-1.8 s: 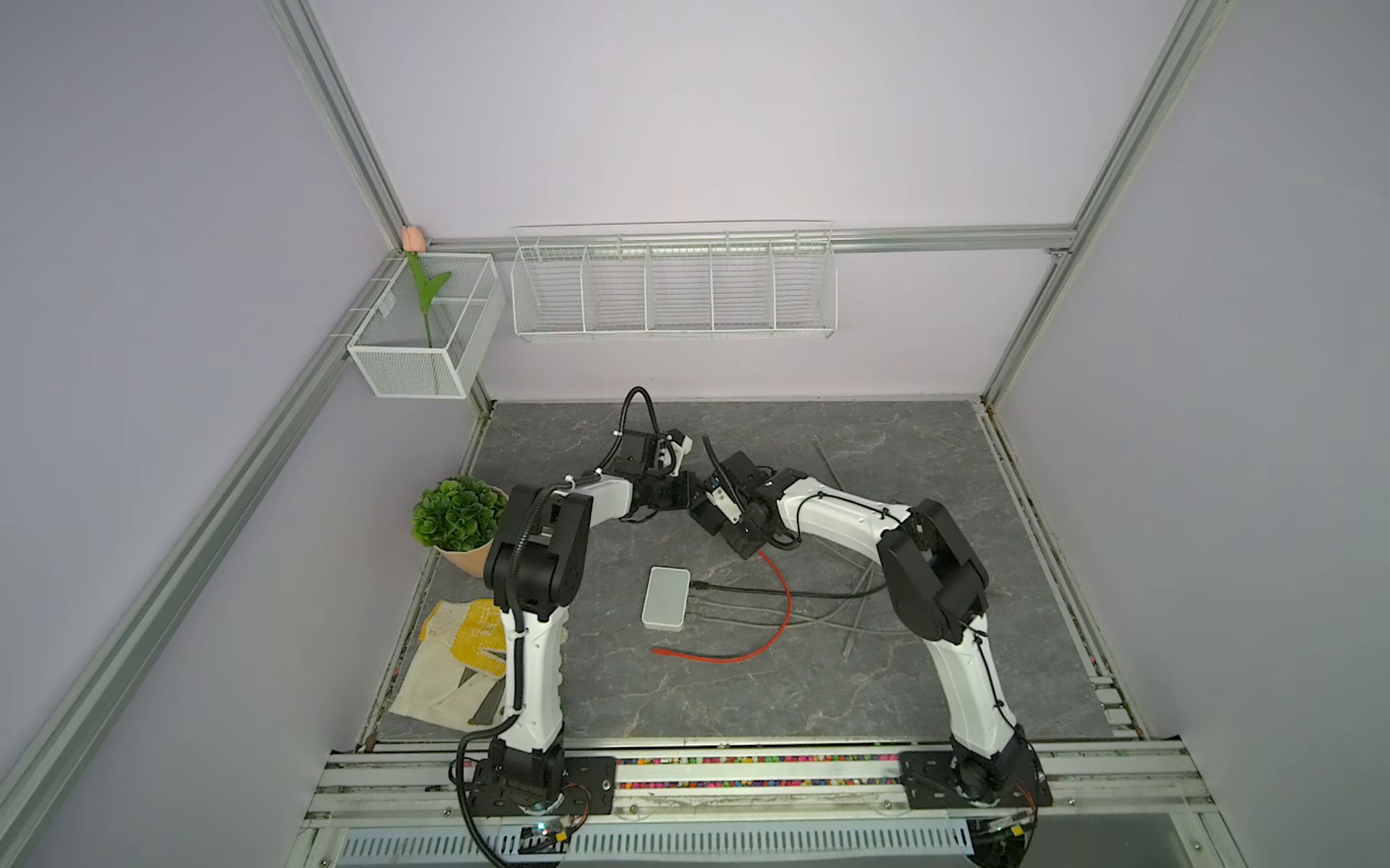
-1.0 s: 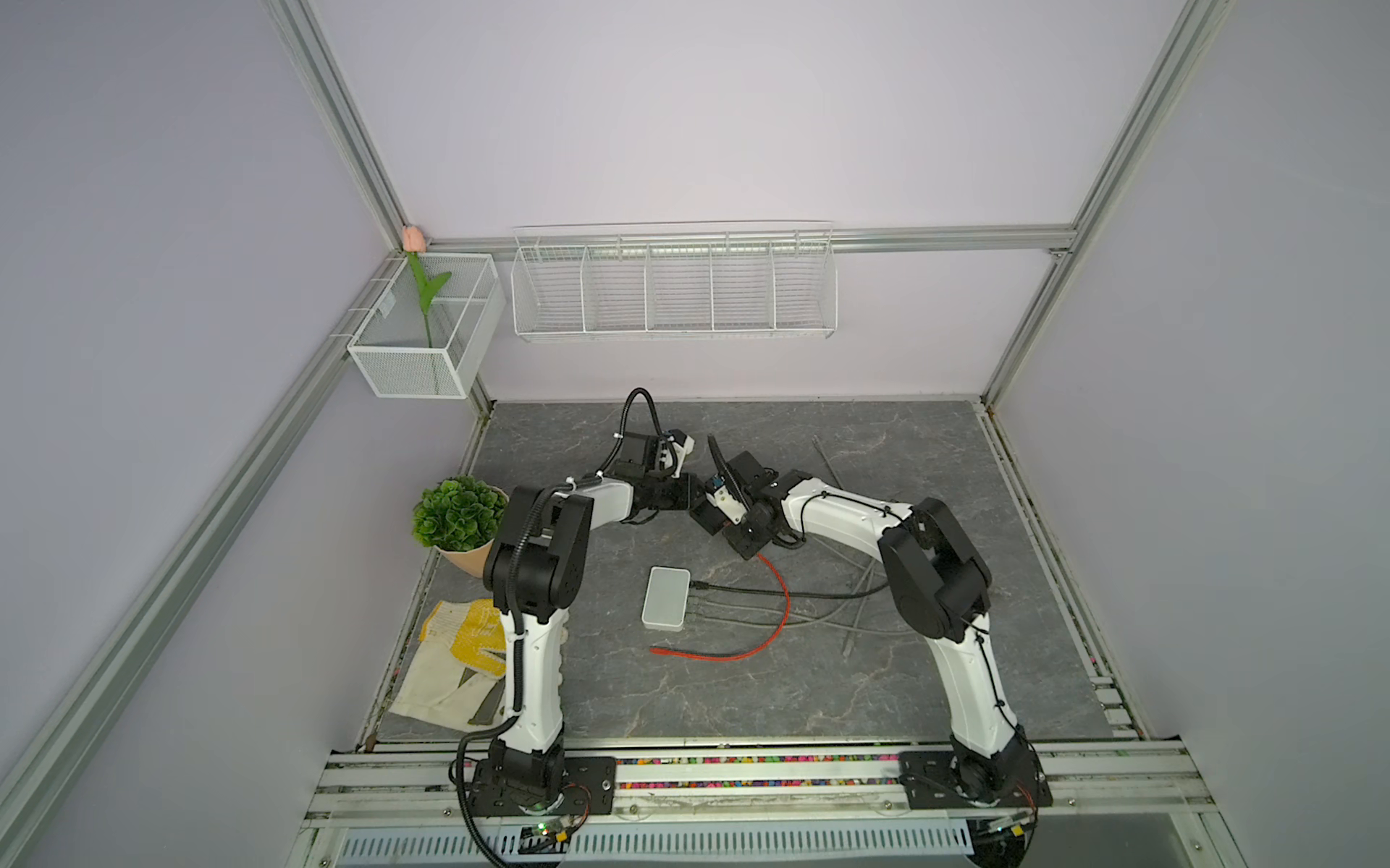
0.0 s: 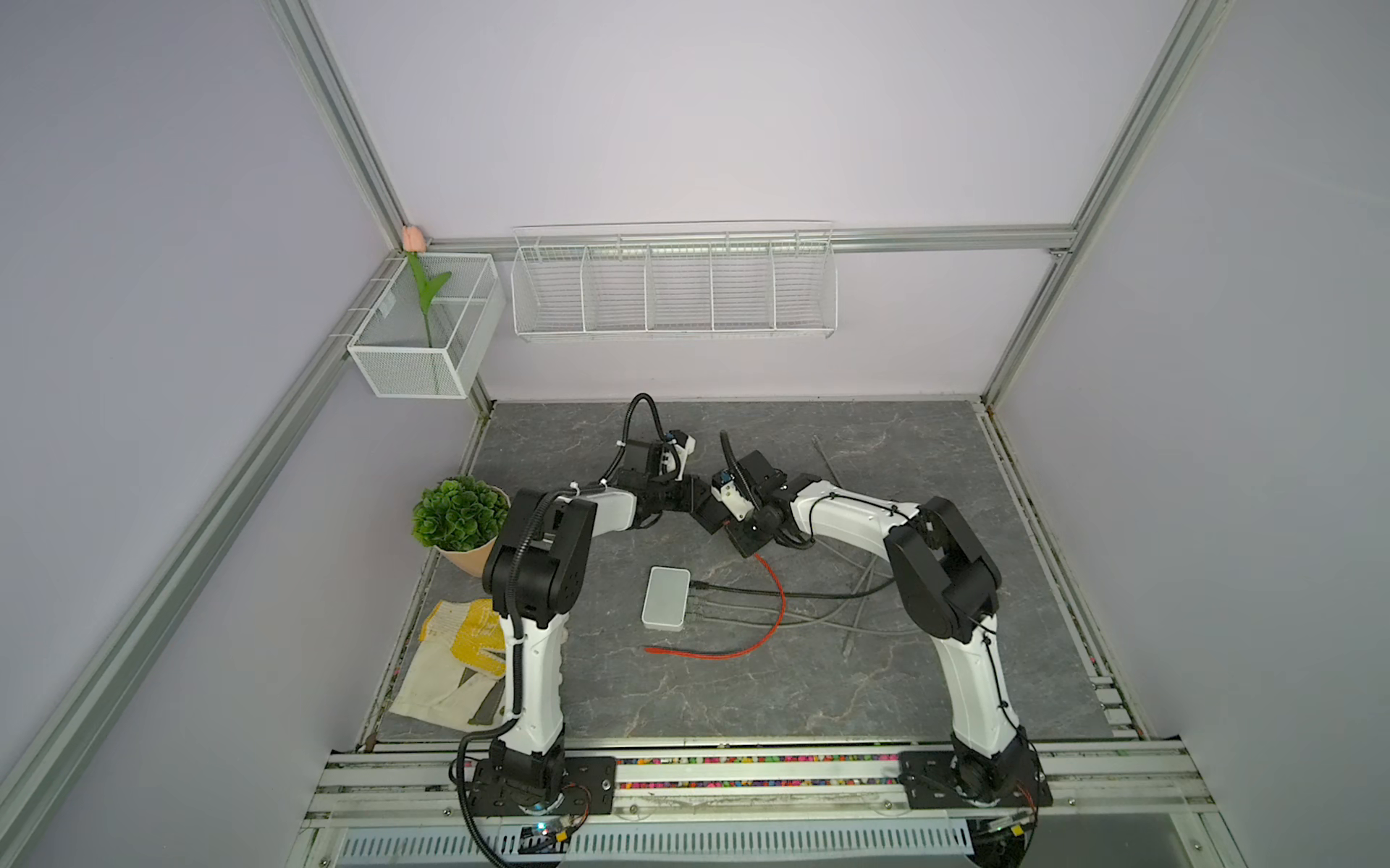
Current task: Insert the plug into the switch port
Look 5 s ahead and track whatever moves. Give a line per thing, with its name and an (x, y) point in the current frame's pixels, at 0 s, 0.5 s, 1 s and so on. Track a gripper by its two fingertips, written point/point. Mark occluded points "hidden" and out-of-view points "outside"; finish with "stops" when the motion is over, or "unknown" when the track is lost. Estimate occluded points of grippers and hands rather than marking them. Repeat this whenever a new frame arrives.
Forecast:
grey ethernet cable: (867, 569) (867, 569) (867, 569) (867, 569) (867, 569) (856, 569) (875, 558) (869, 569) (863, 574) (844, 572) (827, 572)
robot's left gripper: (709, 495)/(714, 496) (696, 514)/(705, 512) (667, 486)/(680, 483) (667, 507)/(680, 505) (663, 504)/(677, 502) (659, 485)/(675, 486) (706, 474)/(722, 485) (729, 471)/(744, 486) (750, 461)/(763, 480) (756, 465)/(759, 469) (732, 448)/(737, 450)
robot's right gripper: (737, 538)/(738, 537) (734, 499)/(755, 486) (828, 456)/(854, 452) (822, 458)/(840, 453) (829, 468)/(831, 468) (820, 445)/(821, 444) (835, 421)/(836, 419) (798, 487)/(798, 485) (779, 501)/(779, 500) (769, 525)/(771, 494) (746, 504)/(757, 478)

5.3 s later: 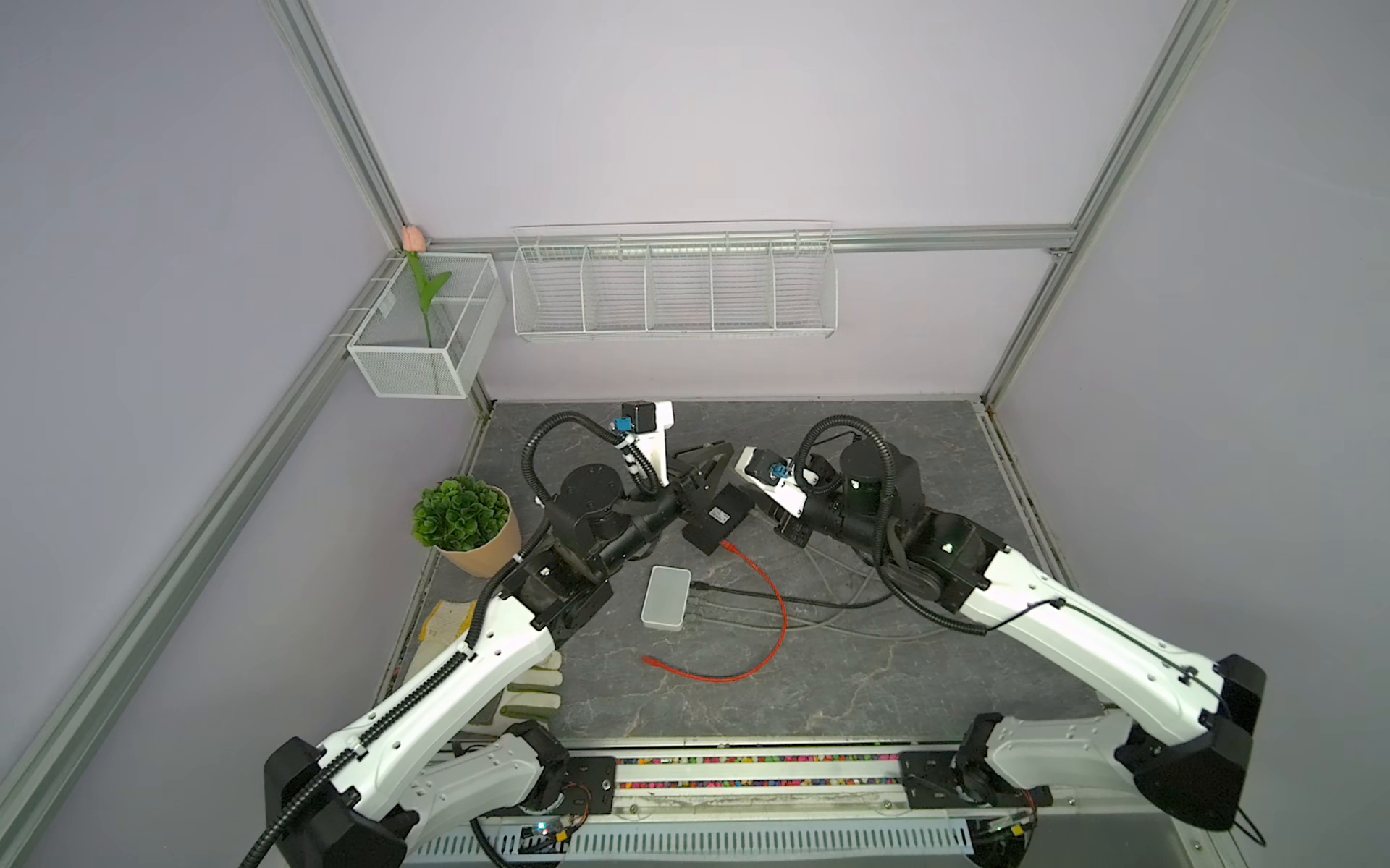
grey ethernet cable: (821, 573) (818, 573) (816, 573) (814, 573) (821, 565) (840, 566) (856, 584) stops
robot's left gripper: (723, 445)/(727, 446) (717, 445)/(722, 446) (715, 446)/(720, 447) (714, 446)/(719, 447) (700, 445)/(722, 446) (641, 459)/(667, 451) (679, 481)/(699, 475) (696, 495)/(714, 490) (703, 501)/(720, 496) stops
robot's right gripper: (742, 487)/(752, 468) (732, 472)/(741, 455) (727, 468)/(737, 451) (718, 472)/(724, 462) (719, 466)/(721, 464) (759, 475)/(760, 473) (767, 541)/(768, 540) stops

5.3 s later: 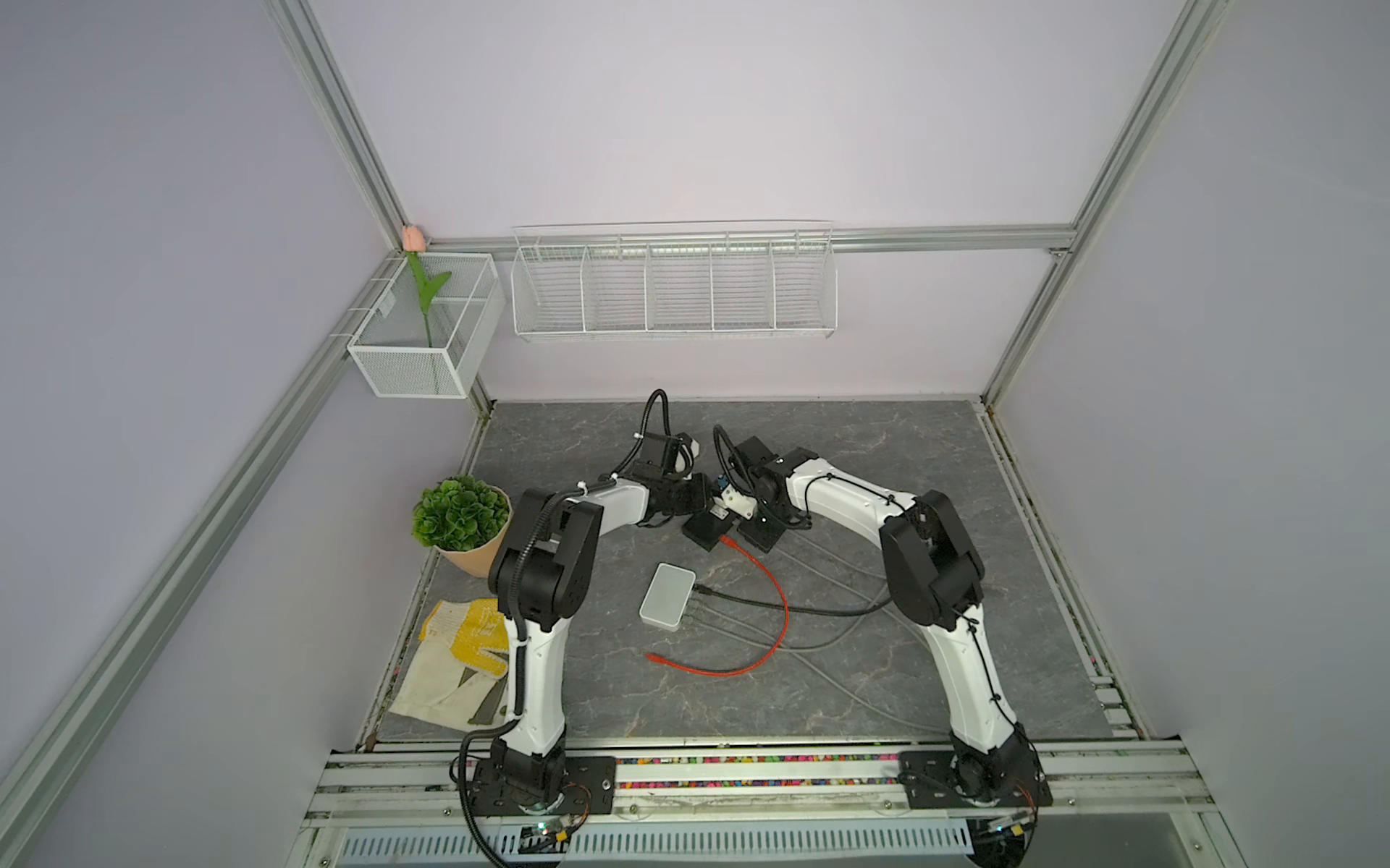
robot's left gripper: (710, 499)/(722, 497) (712, 498)/(723, 496) (713, 496)/(724, 494) (717, 495)/(727, 495) (718, 495)/(728, 495) (717, 495)/(727, 496) (704, 507)/(724, 507) (602, 490)/(638, 486) (515, 575)/(560, 563) (498, 564)/(548, 545) (495, 544)/(543, 523)
robot's right gripper: (758, 540)/(759, 538) (760, 531)/(761, 529) (757, 534)/(758, 533) (758, 532)/(759, 531) (757, 532)/(758, 531) (755, 531)/(756, 529) (735, 515)/(746, 502) (837, 520)/(867, 505) (924, 562)/(975, 562) (905, 530)/(956, 528) (911, 531)/(962, 532)

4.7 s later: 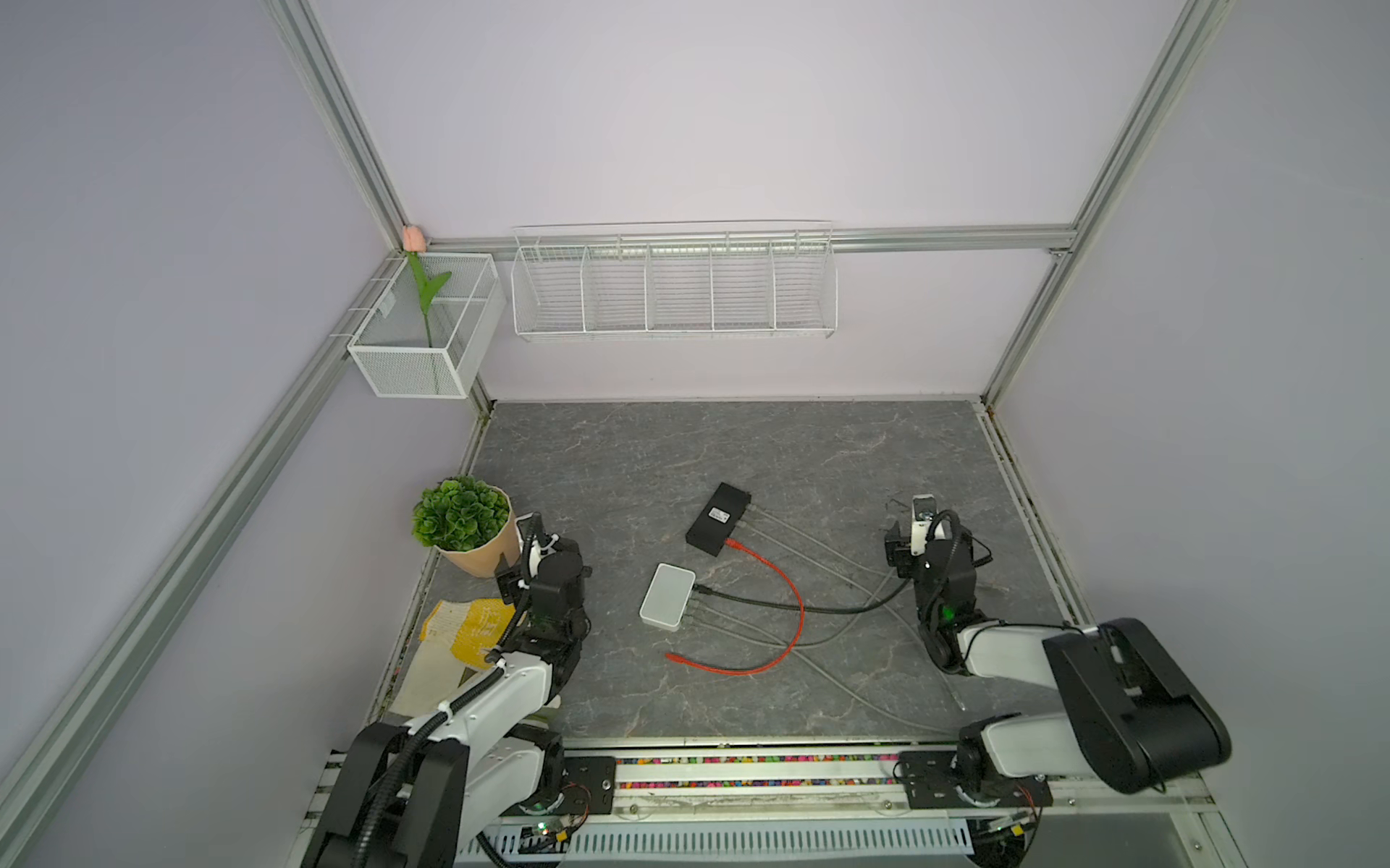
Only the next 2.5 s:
robot's left gripper: (501, 557)/(551, 539) (483, 551)/(532, 526) (502, 562)/(558, 541) (518, 521)/(574, 509) (524, 511)/(580, 502) (534, 512)/(589, 508)

